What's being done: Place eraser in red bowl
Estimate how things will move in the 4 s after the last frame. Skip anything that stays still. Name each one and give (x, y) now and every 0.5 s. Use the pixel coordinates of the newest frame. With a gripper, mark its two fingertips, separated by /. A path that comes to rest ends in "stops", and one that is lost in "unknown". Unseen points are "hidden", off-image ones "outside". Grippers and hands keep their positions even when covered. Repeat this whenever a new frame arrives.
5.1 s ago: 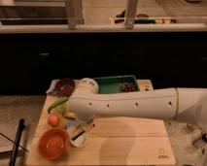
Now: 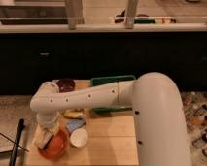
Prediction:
whiteboard eraser: (44, 139) (45, 139) (45, 139) (46, 138) (47, 138) (47, 137) (48, 137) (50, 137) (54, 137)
robot's right gripper: (49, 134)/(48, 133) (50, 133)/(48, 133) (50, 133)/(49, 132) (51, 132)/(49, 132) (52, 132)/(50, 132) (53, 131)/(51, 131) (58, 134)/(46, 130) (65, 135)/(41, 129) (65, 134)/(41, 128)

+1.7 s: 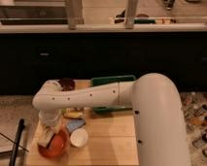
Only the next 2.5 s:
whiteboard eraser: (46, 138) (47, 137) (48, 137) (48, 137) (51, 137) (54, 137)
robot's right gripper: (51, 132)/(50, 132) (52, 132)/(51, 131) (54, 132)/(50, 131) (62, 135)/(43, 130) (65, 135)/(41, 129) (65, 134)/(41, 128)

